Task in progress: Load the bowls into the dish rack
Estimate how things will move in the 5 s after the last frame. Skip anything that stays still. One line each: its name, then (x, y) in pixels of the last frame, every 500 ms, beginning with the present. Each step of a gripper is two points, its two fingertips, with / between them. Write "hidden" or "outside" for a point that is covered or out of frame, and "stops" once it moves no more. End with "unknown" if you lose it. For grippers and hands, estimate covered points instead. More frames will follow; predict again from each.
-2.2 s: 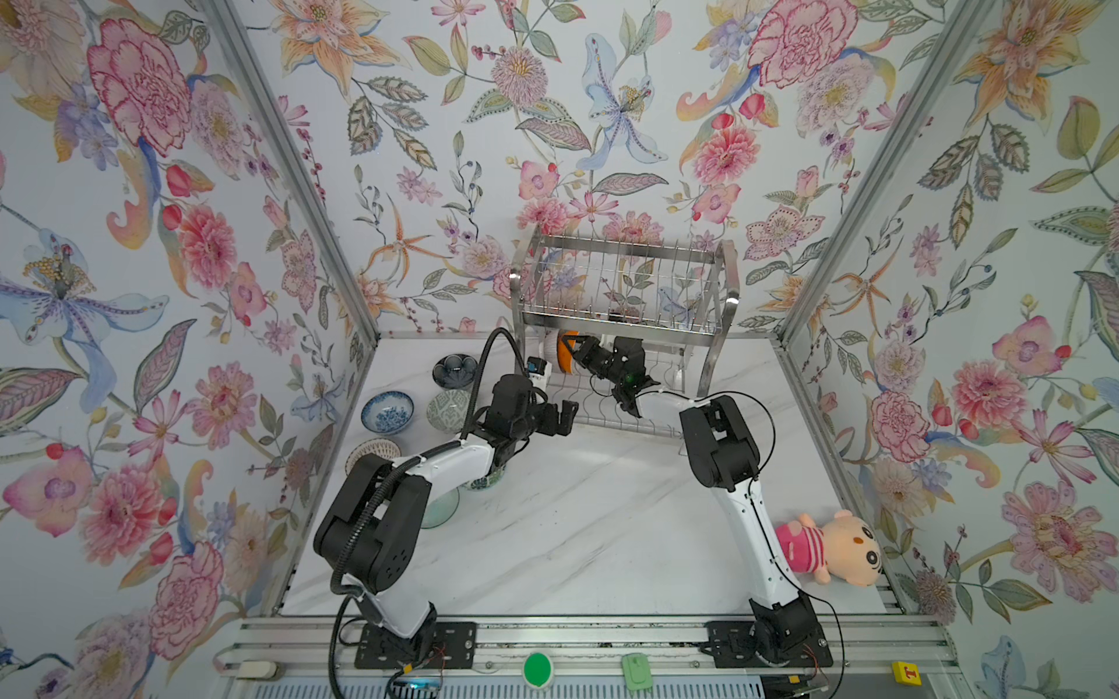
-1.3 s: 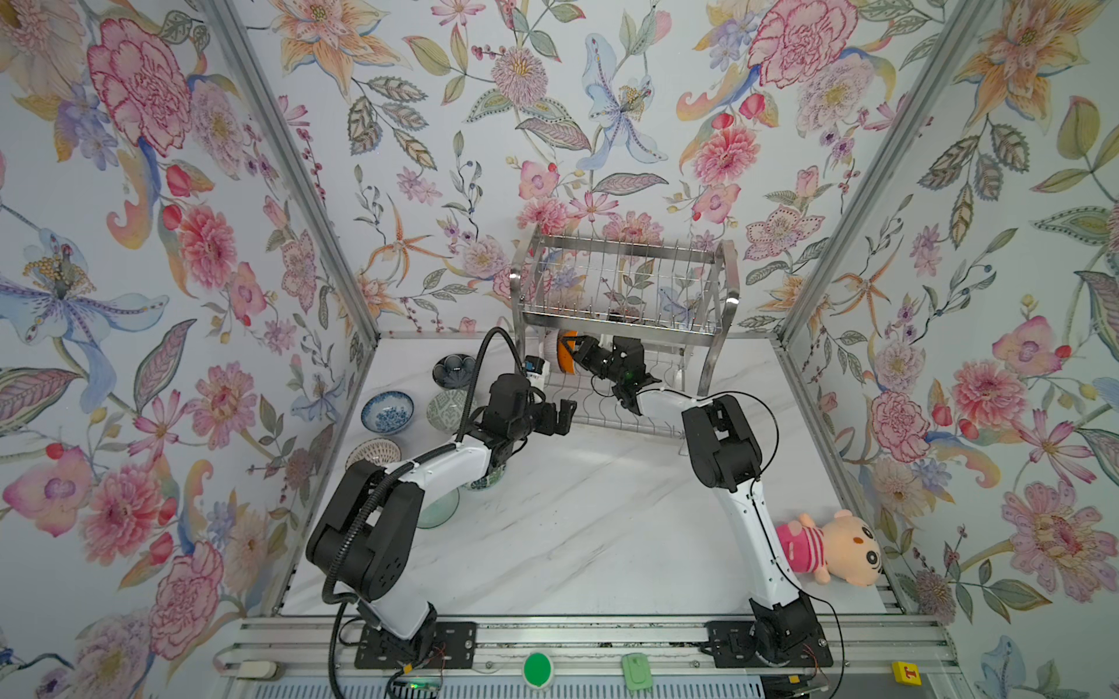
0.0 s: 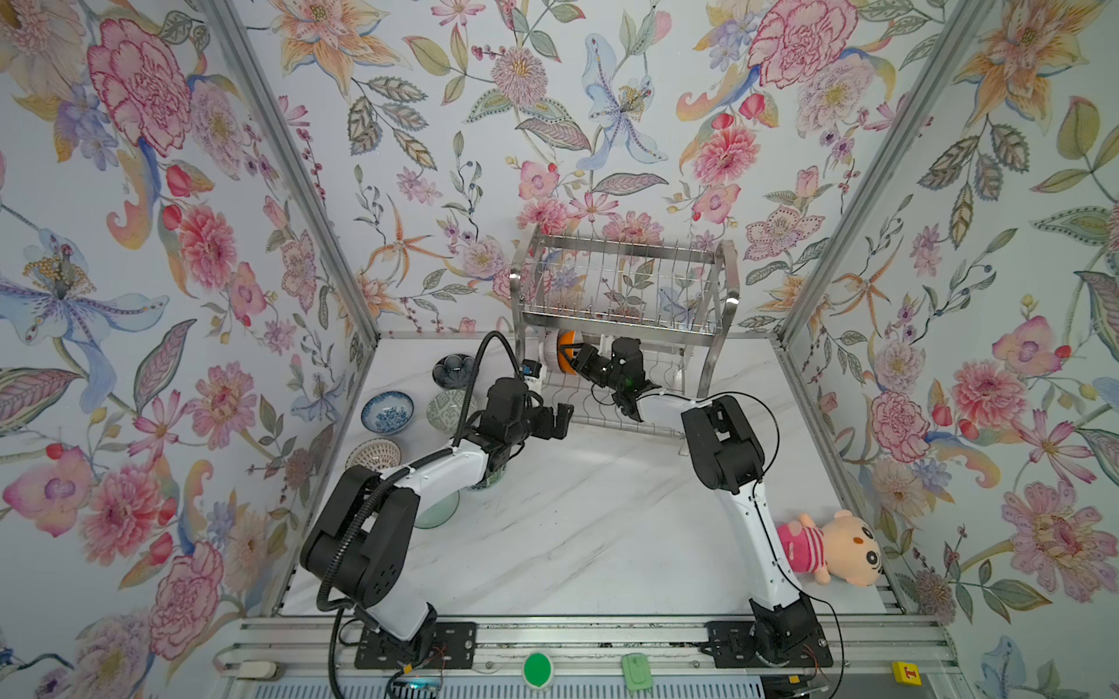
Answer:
left gripper: (573, 405)/(565, 437) (572, 407)/(563, 438) (565, 417)/(556, 449) (555, 425)/(547, 459) (542, 425)/(535, 461) (529, 428)/(527, 462) (522, 438)/(522, 469) (515, 451)/(512, 475) (513, 460)/(508, 479) (520, 460)/(514, 480) (528, 460)/(521, 481)
right gripper: (563, 346)/(573, 363) (561, 349)/(573, 367) (562, 355)/(574, 376) (560, 366)/(572, 390) (558, 386)/(567, 414) (569, 410)/(576, 442) (582, 427)/(594, 460) (577, 434)/(590, 465) (576, 438)/(590, 468) (582, 436)/(598, 465) (589, 434)/(606, 463)

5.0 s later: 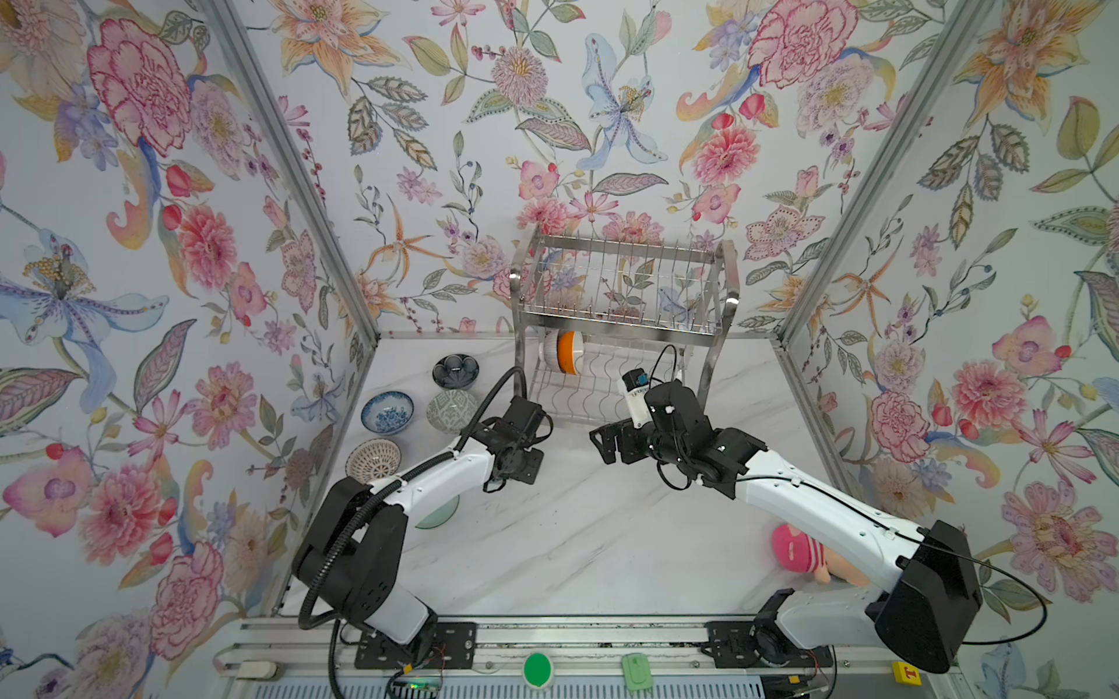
green leaf-patterned bowl: hidden hidden hidden hidden hidden hidden (568, 465) hidden hidden hidden (573, 416)
left gripper: (528, 460)/(521, 481) (562, 465)/(553, 486) (587, 468)/(577, 488) (599, 469)/(589, 489) (584, 461)/(576, 485) (543, 448)/(538, 478) (518, 444)/(514, 476) (516, 453)/(510, 482) (515, 459)/(507, 486) (522, 452)/(512, 481) (530, 446)/(518, 475)
right gripper: (589, 433)/(607, 463) (613, 447)/(627, 478) (627, 460)/(638, 492) (631, 467)/(642, 499) (615, 465)/(626, 497) (574, 465)/(585, 496) (546, 467)/(559, 496) (540, 472)/(552, 498) (534, 472)/(547, 498) (543, 447)/(554, 472) (556, 418)/(563, 442)

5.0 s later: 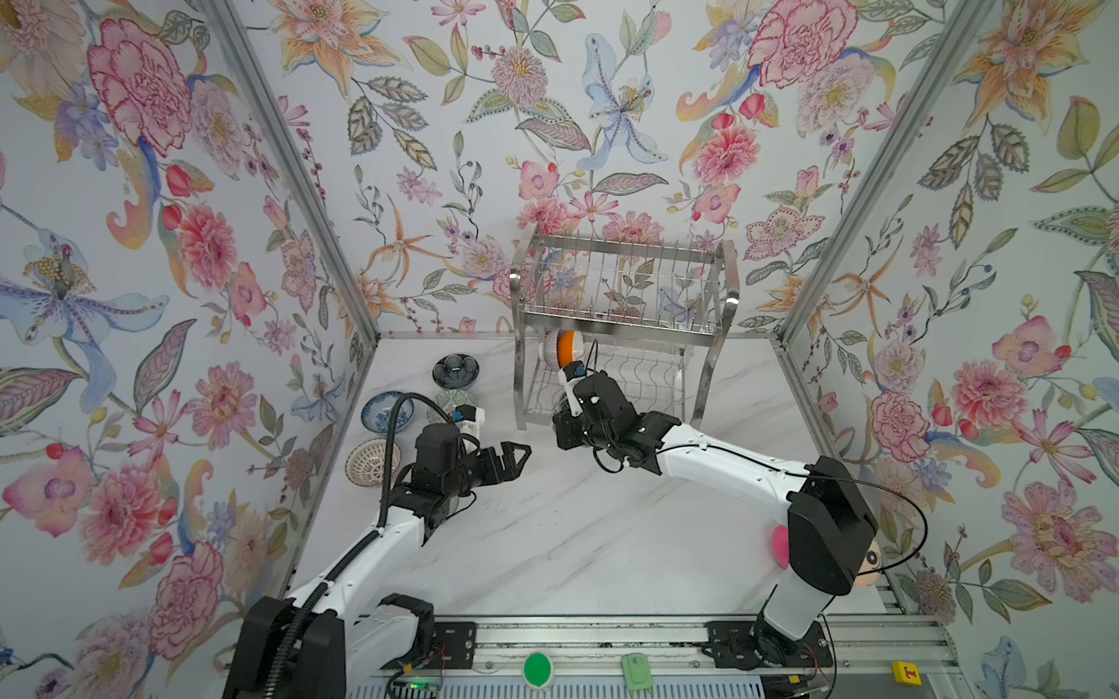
green leaf-patterned bowl: (573, 416) (591, 387) (602, 375) (608, 370) (602, 367) (593, 360) (588, 357) stops
left gripper: (530, 446)/(518, 475) (563, 427)/(550, 458) (581, 415)/(569, 445) (590, 407)/(579, 437) stops
right gripper: (556, 418)/(563, 442) (578, 386)/(583, 406) (590, 372)/(594, 390) (596, 366)/(600, 383) (592, 359)/(596, 376) (585, 349)/(589, 366) stops

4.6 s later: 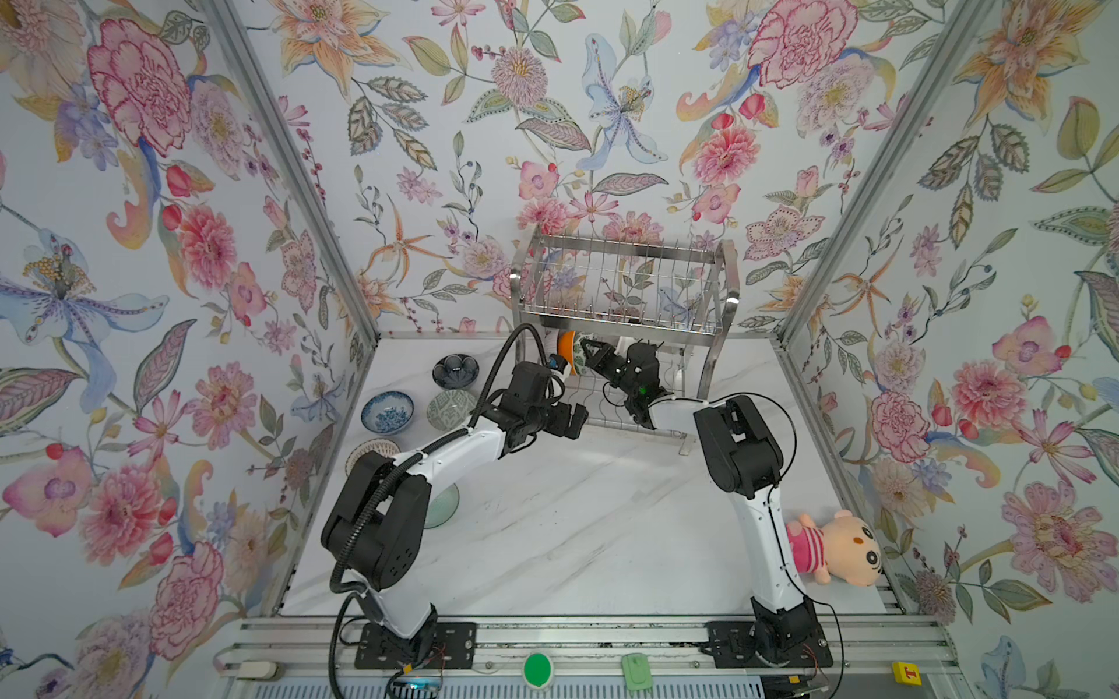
left gripper: (587, 407)/(577, 439) (587, 407)/(577, 439) (587, 408)/(577, 439) (586, 409)/(578, 440) (582, 412)/(575, 442) (541, 417)/(540, 449) (496, 442)/(500, 473) (468, 477)/(471, 500) (460, 489)/(462, 509) (464, 483)/(466, 502) (475, 474)/(476, 493)
right gripper: (582, 341)/(586, 358) (582, 343)/(588, 364) (583, 350)/(591, 373) (586, 364)/(597, 389) (588, 380)/(603, 407) (573, 407)/(591, 438) (540, 446)/(564, 477) (532, 469)/(558, 501) (540, 471)/(563, 504) (546, 467)/(567, 501) (553, 464)/(574, 497)

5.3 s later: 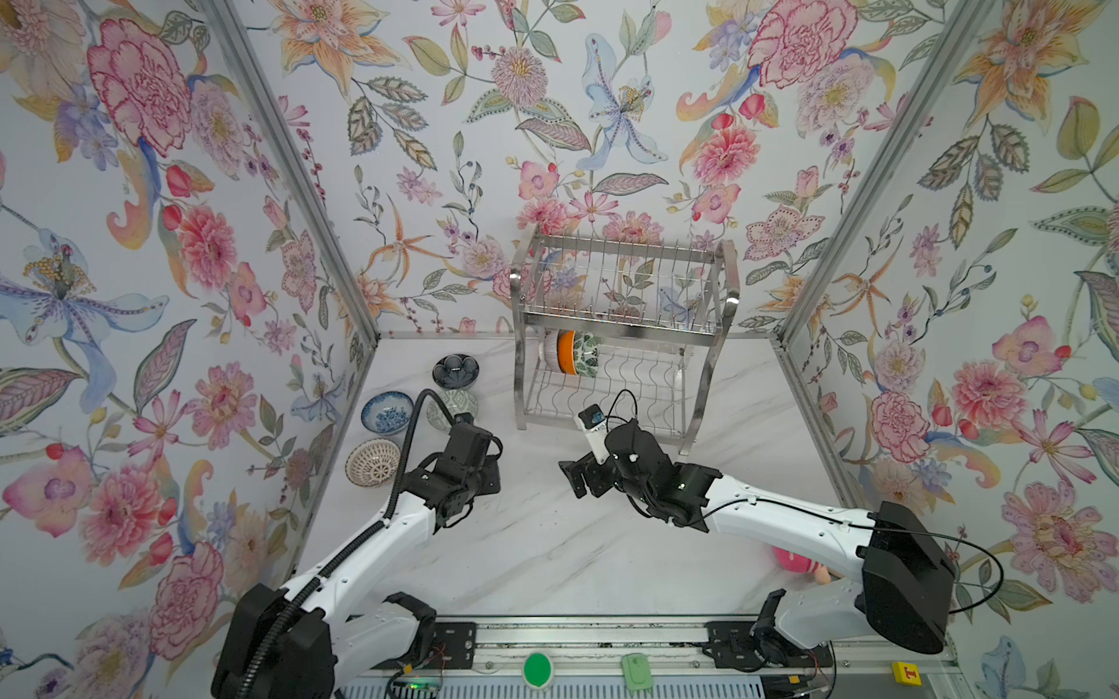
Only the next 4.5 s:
left gripper: (484, 470)/(484, 489) (570, 460)/(566, 481) (610, 461)/(604, 481) (623, 461)/(618, 480) (627, 456)/(621, 477) (611, 431)/(606, 458) (560, 430)/(556, 462) (536, 465)/(526, 493) stops
right gripper: (559, 463)/(579, 496) (601, 447)/(617, 482) (637, 449)/(648, 484) (648, 450)/(661, 485) (650, 451)/(663, 485) (647, 447)/(661, 481) (609, 448)/(623, 479) (563, 453)/(575, 484) (557, 466)/(569, 493) (558, 467)/(570, 493)

